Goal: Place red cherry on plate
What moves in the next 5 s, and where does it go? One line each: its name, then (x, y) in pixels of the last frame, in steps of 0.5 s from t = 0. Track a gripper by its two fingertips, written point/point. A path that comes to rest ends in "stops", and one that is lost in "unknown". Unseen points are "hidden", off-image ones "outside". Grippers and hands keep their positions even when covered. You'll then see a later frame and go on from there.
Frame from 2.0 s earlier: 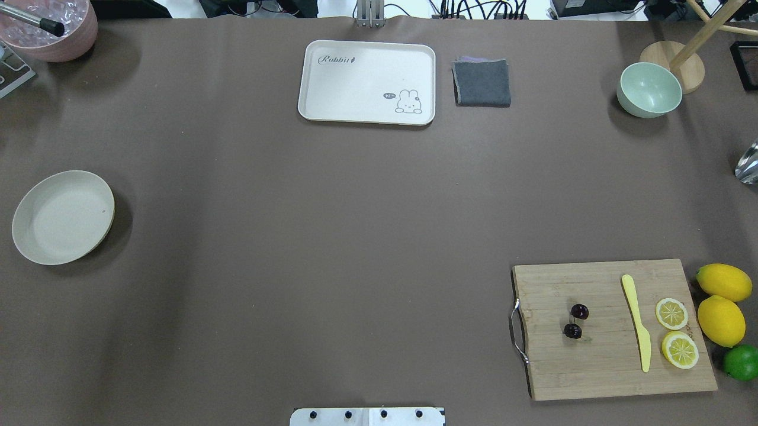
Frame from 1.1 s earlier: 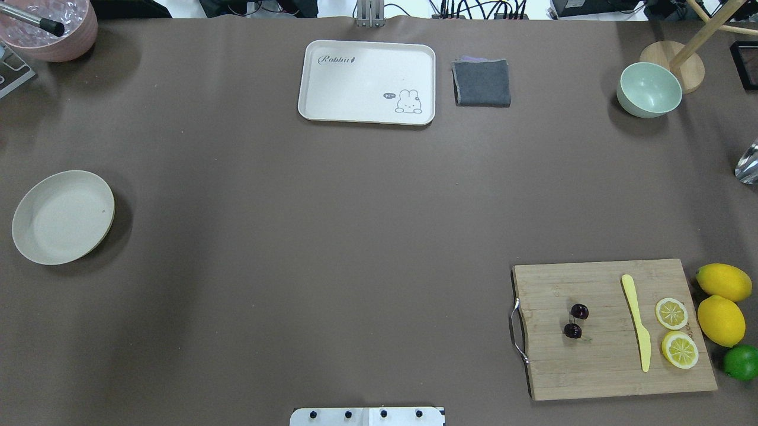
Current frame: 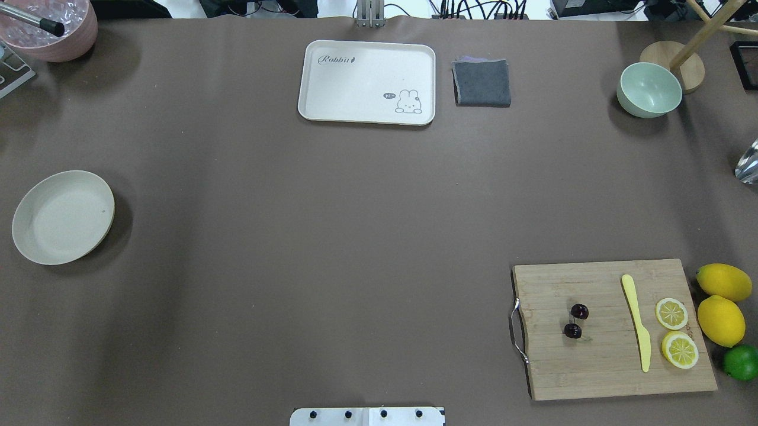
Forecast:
round cream plate: (63, 218) (63, 218) (63, 218) (63, 218) (63, 218) (63, 218) (71, 214) (107, 196) (210, 191) (312, 186) (359, 201)
robot's left gripper: outside outside outside outside/(3, 196) (19, 211)/(41, 213) (27, 219)/(39, 220) (33, 220)/(34, 220) (61, 197)/(62, 197) (157, 185)/(159, 185) (269, 196)/(270, 195) (310, 213)/(311, 213)
robot's right gripper: outside outside (712, 160)/(756, 155) (671, 166)/(714, 163) (669, 166)/(712, 163) (669, 166)/(712, 163) (670, 166)/(713, 163) (670, 165)/(713, 163) (669, 163)/(712, 163) (653, 174)/(698, 176) (629, 208)/(677, 207)

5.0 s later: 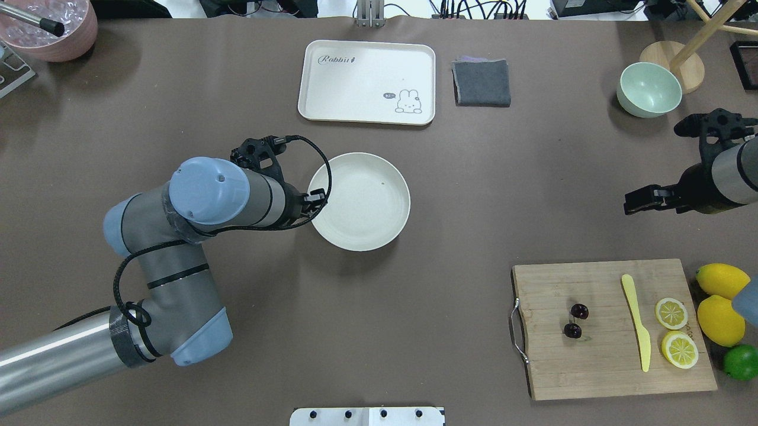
pair of dark red cherries: (576, 322) (576, 322) (576, 322) (576, 322) (575, 322) (575, 321) (575, 321) (562, 309) (490, 277) (417, 245) (365, 214)
robot's left gripper: (310, 213)/(311, 213) (305, 210)/(318, 206) (179, 162)/(226, 153) (14, 128)/(63, 129) outside/(30, 135) outside/(22, 135) outside/(17, 137) outside/(15, 138) outside/(1, 138) outside outside
robot's right gripper: (629, 208)/(677, 207) (614, 232)/(662, 229) (588, 262)/(637, 262) (561, 300)/(609, 300) (561, 312)/(601, 310) (561, 310)/(594, 309) (569, 310)/(582, 309) (560, 299)/(573, 298) (491, 265)/(505, 265) (422, 234)/(435, 236) (366, 202)/(379, 204)

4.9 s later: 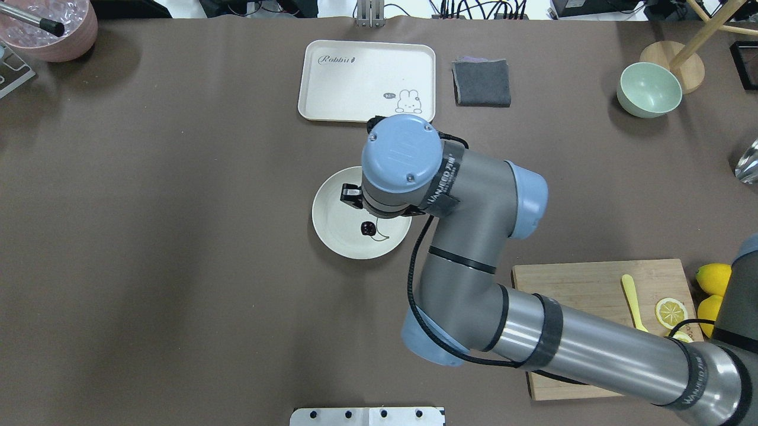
pair of dark red cherries: (370, 219) (353, 203) (359, 218) stops
robot's right gripper: (378, 210)/(391, 212) (355, 191)/(367, 193) (348, 191)/(386, 196) (432, 148)/(481, 144) (657, 118)/(707, 102) outside outside outside stops

